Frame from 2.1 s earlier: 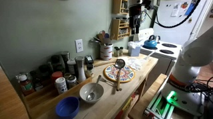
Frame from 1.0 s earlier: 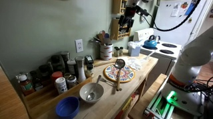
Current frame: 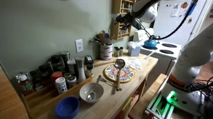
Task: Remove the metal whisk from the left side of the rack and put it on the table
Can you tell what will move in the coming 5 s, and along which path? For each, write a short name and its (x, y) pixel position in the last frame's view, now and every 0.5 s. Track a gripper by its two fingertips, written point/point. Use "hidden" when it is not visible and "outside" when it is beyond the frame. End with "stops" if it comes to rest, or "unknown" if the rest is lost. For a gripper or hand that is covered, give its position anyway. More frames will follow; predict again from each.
gripper: (121, 28)/(115, 24) (119, 28)/(113, 24) (118, 27)/(112, 22) (115, 26)/(109, 20) (115, 27)/(109, 20) (115, 28)/(110, 22) (114, 29)/(110, 22) (114, 29)/(110, 23) (113, 29)/(109, 22) (113, 29)/(109, 22) (112, 27)/(110, 22)

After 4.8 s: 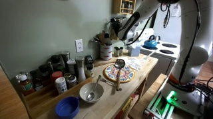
gripper: (112, 28)/(109, 22) (111, 25)/(110, 23) (110, 24)/(110, 24) (110, 24)/(109, 21) (110, 24)/(109, 22) (111, 26)/(109, 22) (111, 25)/(109, 22) (111, 25)/(108, 23) (109, 24)/(108, 23) stops

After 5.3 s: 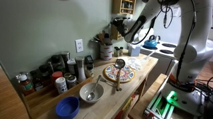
small metal whisk: (111, 27) (111, 27) (111, 27) (111, 27) (111, 27) (111, 27) (112, 27) (112, 26) (112, 26) (113, 27) (117, 31)
gripper: (111, 23)/(110, 23) (112, 23)/(111, 23) (112, 23)/(112, 22) (112, 23)/(111, 23) (111, 23)/(111, 22) (111, 23)/(111, 22) (111, 23)/(111, 22) (111, 22)/(111, 22) (111, 22)/(110, 22) (111, 24)/(111, 24) (115, 28)/(115, 27)

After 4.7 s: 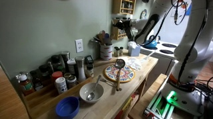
small metal whisk: (114, 28) (119, 33) (127, 41) (130, 45) (133, 49) (136, 52) (136, 55) (137, 58) (138, 58) (137, 59) (136, 58)
gripper: (113, 26)/(112, 25) (118, 32)/(118, 31) (124, 39)/(124, 39) (130, 45)/(129, 45) (132, 49)/(131, 49) (134, 51)/(133, 52) (134, 55)/(133, 55) (134, 58)/(134, 58) (135, 60)/(135, 60) (136, 60)/(134, 60) (137, 58)/(133, 59)

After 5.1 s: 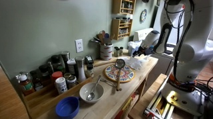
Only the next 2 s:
gripper: (138, 56)/(133, 57) (137, 58)/(132, 59) (140, 55)/(135, 56) (141, 50)/(136, 50) (135, 40)/(130, 41)

